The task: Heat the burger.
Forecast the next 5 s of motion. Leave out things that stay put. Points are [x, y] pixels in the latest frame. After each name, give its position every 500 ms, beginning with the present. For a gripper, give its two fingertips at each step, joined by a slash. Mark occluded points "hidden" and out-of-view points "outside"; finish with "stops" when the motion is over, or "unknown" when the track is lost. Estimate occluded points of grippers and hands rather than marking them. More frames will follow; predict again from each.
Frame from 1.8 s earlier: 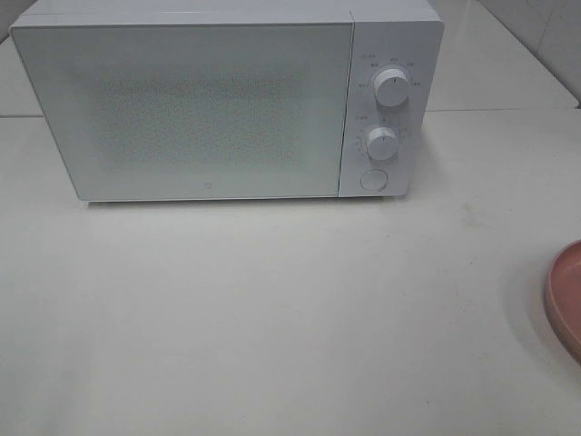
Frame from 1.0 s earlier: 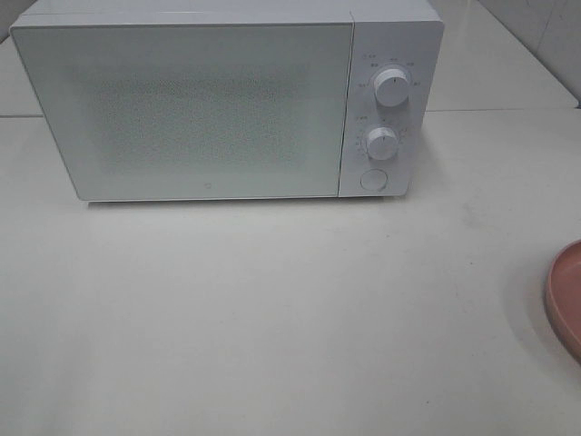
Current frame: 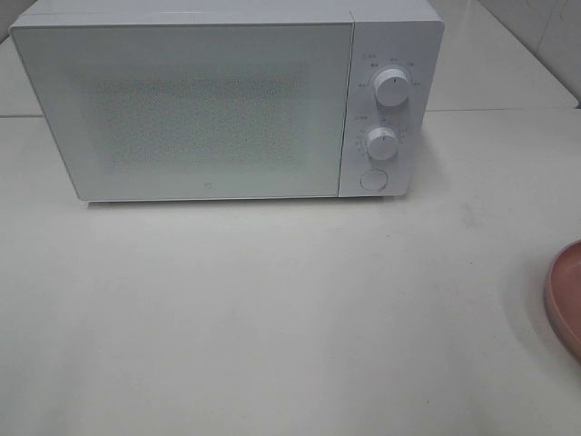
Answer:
black robot gripper: outside outside outside [536, 96]/[579, 100] [483, 138]/[554, 140] [429, 179]/[527, 180] [411, 176]/[504, 179] [423, 167]/[462, 176] [417, 178]/[435, 187] [409, 191]/[410, 198] [398, 189]/[400, 196]

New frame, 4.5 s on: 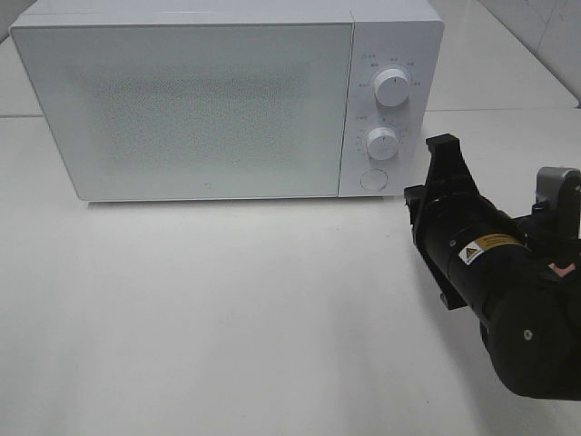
white microwave door: [192, 113] [192, 113] [192, 113] [192, 113] [192, 113] [192, 113] [192, 114] [185, 131] [145, 180] [87, 215] [62, 226]
black robot gripper: [409, 191]/[410, 198] [398, 189]/[400, 196] [388, 187]/[389, 193] [378, 184]/[379, 191] [370, 180]/[371, 187] [370, 179]/[371, 185] [370, 177]/[371, 183] [370, 175]/[371, 182] [370, 175]/[371, 182] [370, 175]/[371, 182] [377, 180]/[378, 187]

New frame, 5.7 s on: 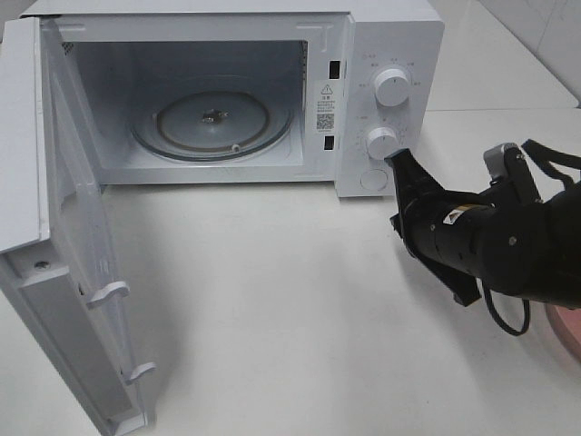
black robot gripper: [395, 218]/[398, 224] [381, 254]/[385, 260] [425, 330]/[433, 332] [519, 332]/[531, 332] [538, 318]/[567, 312] [536, 317]/[579, 307] [521, 326]/[579, 312] [527, 332]/[576, 320] [539, 338]/[571, 328] [555, 336]/[566, 332] [565, 330]/[571, 324]

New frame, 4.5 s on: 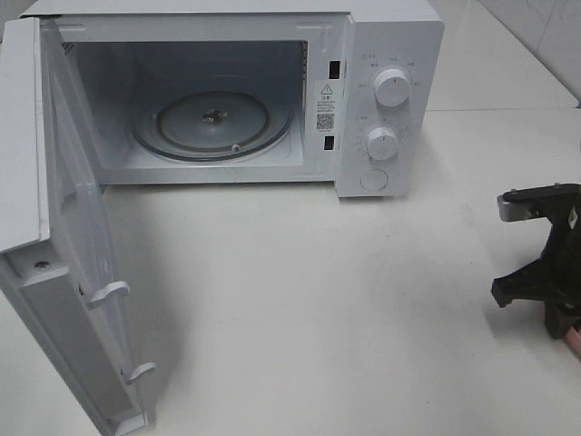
pink plate: [579, 304] hidden hidden hidden [579, 272] [579, 272] [549, 271] [500, 269] [454, 269] [424, 272] [381, 275]
burger: hidden hidden hidden hidden hidden [579, 241] [559, 236] [506, 229] [445, 227] [402, 226] [352, 229]
black robot gripper: [555, 336]/[566, 332] [565, 330]/[571, 324] [575, 323]/[577, 317] [579, 322]/[579, 315] [579, 329]/[579, 321] [578, 338]/[579, 328] [548, 344]/[551, 333] [515, 345]/[517, 334] [486, 342]/[488, 331] [468, 341]/[469, 330] [437, 342]/[439, 331]

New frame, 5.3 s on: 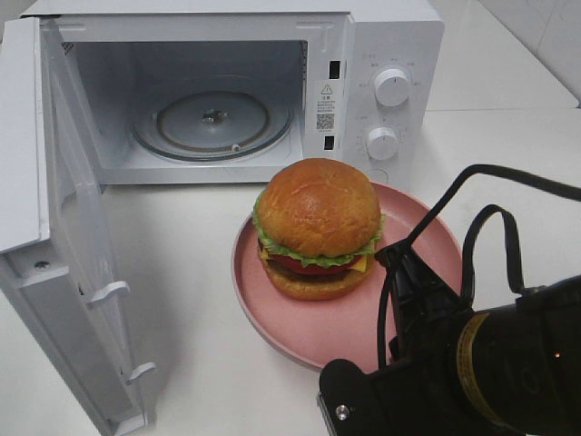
pink plate: [348, 275] [319, 272] [340, 254] [330, 239] [319, 224] [320, 208] [309, 210] [284, 192] [251, 170] [228, 155] [219, 140]
burger: [318, 229] [282, 229] [307, 213] [300, 198] [294, 183] [297, 170] [286, 175] [262, 158] [230, 138] [208, 124] [203, 108]
black robot gripper: [411, 340]/[413, 329] [389, 336]/[391, 325] [410, 306]/[412, 295] [403, 283]/[405, 272] [396, 259]/[398, 248] [398, 239]/[399, 228] [381, 241]/[383, 230] [343, 223]/[345, 212] [301, 197]/[303, 188] [272, 180]/[274, 171] [253, 163]/[255, 154]

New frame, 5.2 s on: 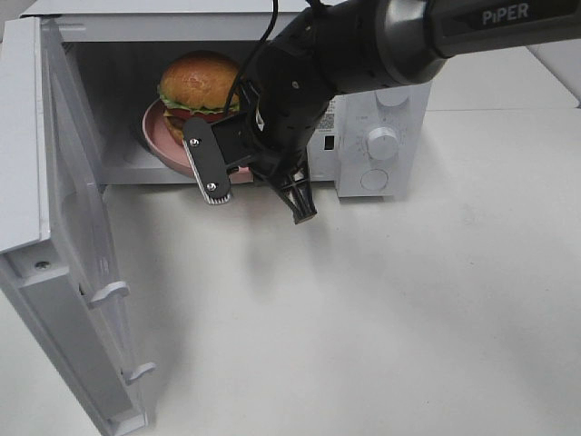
pink plate: [218, 134] [224, 121] [223, 117] [213, 114] [206, 110] [211, 117] stops
burger: [203, 101] [209, 86] [207, 83] [198, 81] [192, 79] [197, 86] [197, 88] stops
black robot gripper: [247, 156]/[249, 147] [243, 144]/[245, 135] [239, 140]/[241, 131] [231, 138]/[232, 129] [225, 136]/[226, 126] [230, 148]/[230, 126] [236, 159]/[232, 117] [242, 170]/[233, 107] [256, 188]/[247, 98] [288, 205]/[292, 150] [332, 233]/[337, 214]

